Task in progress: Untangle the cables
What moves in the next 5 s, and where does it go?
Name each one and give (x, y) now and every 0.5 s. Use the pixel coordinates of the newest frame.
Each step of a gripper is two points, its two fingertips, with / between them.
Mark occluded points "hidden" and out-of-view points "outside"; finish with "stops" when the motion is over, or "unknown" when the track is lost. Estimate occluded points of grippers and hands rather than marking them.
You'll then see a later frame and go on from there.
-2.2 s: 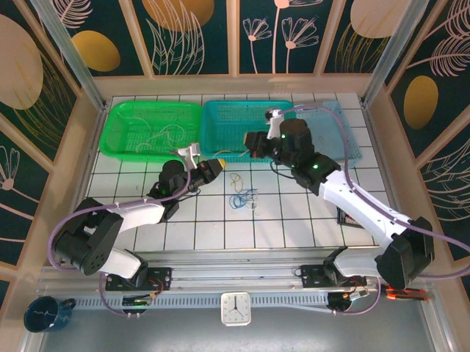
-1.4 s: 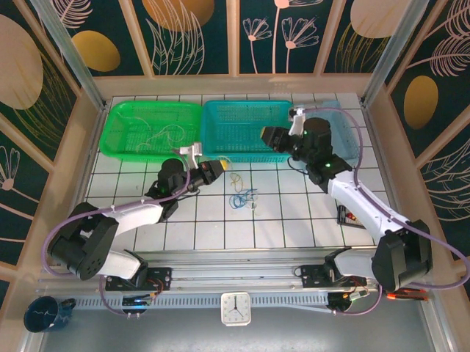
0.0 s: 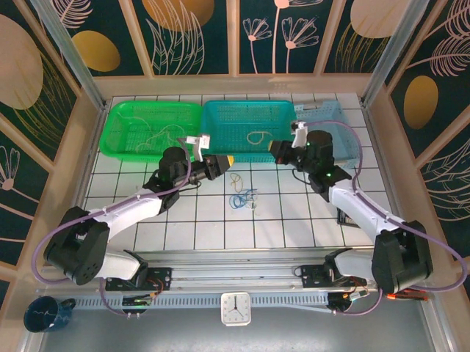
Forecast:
yellow cable: (258, 137) (297, 118) (320, 128) hidden hidden hidden (316, 136) stops
robot's left gripper: (230, 158)/(233, 158) (225, 159)/(233, 160) (220, 160)/(231, 160) (212, 163)/(227, 162) (207, 168)/(223, 166) (221, 172)/(236, 175) (223, 174)/(234, 178) (227, 173)/(235, 175) (230, 174)/(232, 175) (232, 173)/(232, 173) (230, 174)/(239, 177)
robot's right gripper: (269, 144)/(270, 144) (311, 126)/(312, 127) (324, 120)/(332, 126) (303, 120)/(312, 125) (260, 167)/(269, 168) (266, 170)/(275, 172) (269, 172)/(280, 175) stops

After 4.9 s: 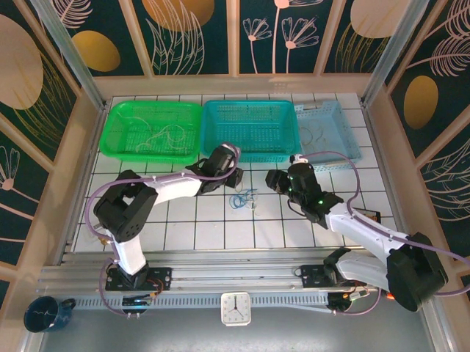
yellow cable: (236, 182) (236, 182) (236, 182) (237, 179) (236, 161) (239, 159) (239, 158) (247, 159) (254, 160) stops
robot's left gripper: (230, 171)/(238, 173) (230, 179)/(237, 181) (230, 180)/(233, 181) (232, 177)/(232, 177) (233, 164)/(233, 164) (235, 161)/(235, 161) (236, 161)/(236, 161) (229, 159)/(231, 159) (223, 159)/(234, 160) (229, 158)/(238, 157) (240, 169)/(245, 167)
robot's right gripper: (270, 174)/(281, 177) (269, 174)/(280, 177) (268, 174)/(279, 177) (267, 173)/(277, 176) (252, 170)/(262, 171) (243, 169)/(251, 169) (240, 165)/(243, 165) (251, 163)/(251, 163) (257, 164)/(258, 164) stops

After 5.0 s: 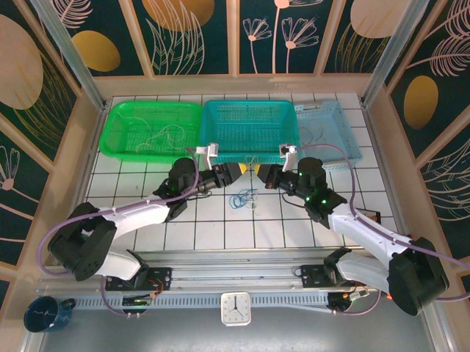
yellow cable: (253, 162) (252, 162) (255, 158) (273, 151) (298, 140) (316, 127) (332, 125) (329, 136) (327, 145) stops
robot's left gripper: (239, 168)/(245, 167) (244, 173)/(247, 172) (245, 170)/(246, 170) (244, 170)/(244, 170) (241, 176)/(241, 176) (239, 177)/(241, 177) (233, 176)/(241, 175) (227, 176)/(241, 175) (216, 172)/(232, 170) (192, 157)/(212, 151) (199, 158)/(219, 151)
robot's right gripper: (256, 167)/(256, 167) (256, 167)/(256, 167) (256, 167)/(256, 167) (276, 153)/(276, 153) (305, 140)/(305, 140) (321, 123)/(321, 123) (339, 113)/(340, 113) (338, 118)/(347, 125) (319, 116)/(329, 122) (268, 177)/(278, 179) (252, 194)/(262, 195)

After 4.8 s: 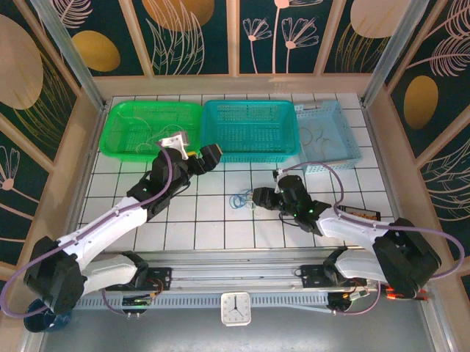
white cable: (250, 202) (250, 202) (250, 202) (250, 196) (249, 179) (249, 168) (247, 164) (246, 163) (244, 161) (266, 146) (269, 143)
blue cable: (241, 199) (241, 199) (241, 199) (240, 198) (241, 193) (243, 191) (242, 188) (241, 189) (242, 189) (237, 191) (244, 188)
blue cable: (243, 198) (243, 198) (243, 198) (242, 196) (242, 192) (244, 189) (242, 186) (242, 186) (242, 186) (239, 188) (246, 184)
robot's left gripper: (196, 153)/(216, 147) (202, 165)/(223, 159) (209, 166)/(228, 161) (211, 166)/(229, 161) (211, 174)/(229, 171) (217, 178)/(234, 179) (226, 188)/(240, 193) (231, 184)/(243, 190) (240, 185)/(240, 185) (235, 191)/(235, 191) (236, 189)/(236, 189)
robot's right gripper: (254, 193)/(264, 194) (251, 198)/(261, 199) (256, 207)/(266, 207) (257, 210)/(258, 210) (254, 174)/(254, 174) (251, 172)/(252, 172) (249, 168)/(249, 168) (248, 168)/(248, 168) (245, 164)/(246, 164) (278, 127)/(279, 127) (289, 124)/(289, 124)

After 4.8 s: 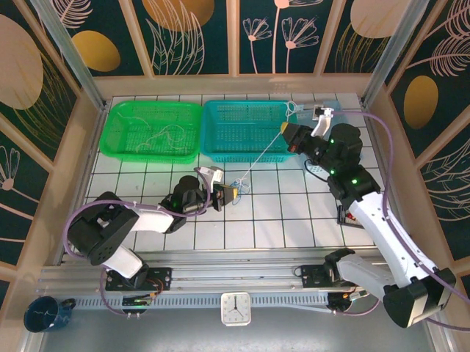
white cable: (269, 144) (269, 142) (265, 141) (259, 141) (253, 141) (254, 139) (265, 138) (274, 141) (277, 148) (279, 155) (281, 159)
blue cable: (239, 190) (253, 185) (256, 183) (251, 185) (246, 186) (244, 184) (241, 184) (237, 188) (235, 192) (233, 195) (232, 197)
blue cable: (240, 186) (256, 180) (259, 178) (252, 180) (245, 182) (244, 181) (242, 181) (241, 184) (244, 187) (247, 190) (248, 192)
robot's left gripper: (236, 190)/(236, 190) (232, 190)/(238, 193) (225, 190)/(239, 195) (226, 186)/(242, 193) (228, 184)/(244, 191) (236, 184)/(241, 186) (233, 192)/(233, 192) (223, 187)/(223, 187) (212, 186)/(212, 186) (205, 181)/(217, 184) (201, 183)/(218, 183)
robot's right gripper: (284, 125)/(284, 125) (283, 124)/(283, 124) (272, 132)/(272, 132) (265, 132)/(265, 132) (259, 127)/(259, 127) (254, 130)/(254, 130) (288, 118)/(288, 118) (308, 117)/(309, 117) (326, 118)/(326, 118) (287, 154)/(287, 154) (289, 153)/(289, 153)

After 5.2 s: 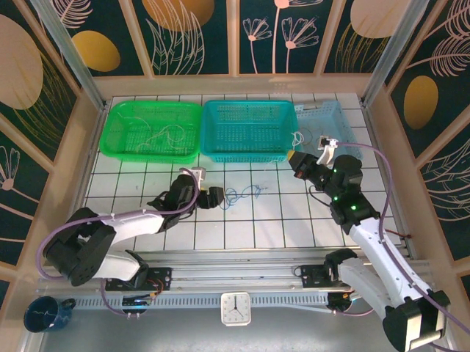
white cable: (281, 159) (281, 159) (278, 165) (268, 181) (257, 194) (256, 194) (257, 193) (259, 193) (260, 192) (262, 195) (263, 197)
blue cable: (233, 197) (233, 197) (238, 192) (242, 176) (239, 160) (242, 155) (245, 146) (249, 133) (253, 120) (250, 121) (248, 130)
blue cable: (248, 192) (248, 192) (250, 191) (249, 188) (244, 181) (244, 178) (244, 181) (244, 182) (243, 184) (242, 188) (242, 188)
robot's left gripper: (204, 190)/(221, 191) (212, 197)/(223, 198) (220, 195)/(220, 195) (229, 132)/(229, 132) (234, 116)/(234, 116) (236, 115)/(236, 115) (238, 110)/(238, 110) (237, 99)/(237, 99) (233, 63)/(233, 63) (239, 74)/(239, 74) (241, 92)/(241, 92)
robot's right gripper: (289, 153)/(289, 153) (289, 153)/(289, 153) (288, 154)/(288, 154) (270, 188)/(271, 188) (256, 198)/(266, 198) (254, 189)/(268, 186) (244, 182)/(257, 177) (241, 177)/(248, 176) (248, 186)/(250, 186) (241, 178)/(251, 177) (244, 170)/(256, 167)

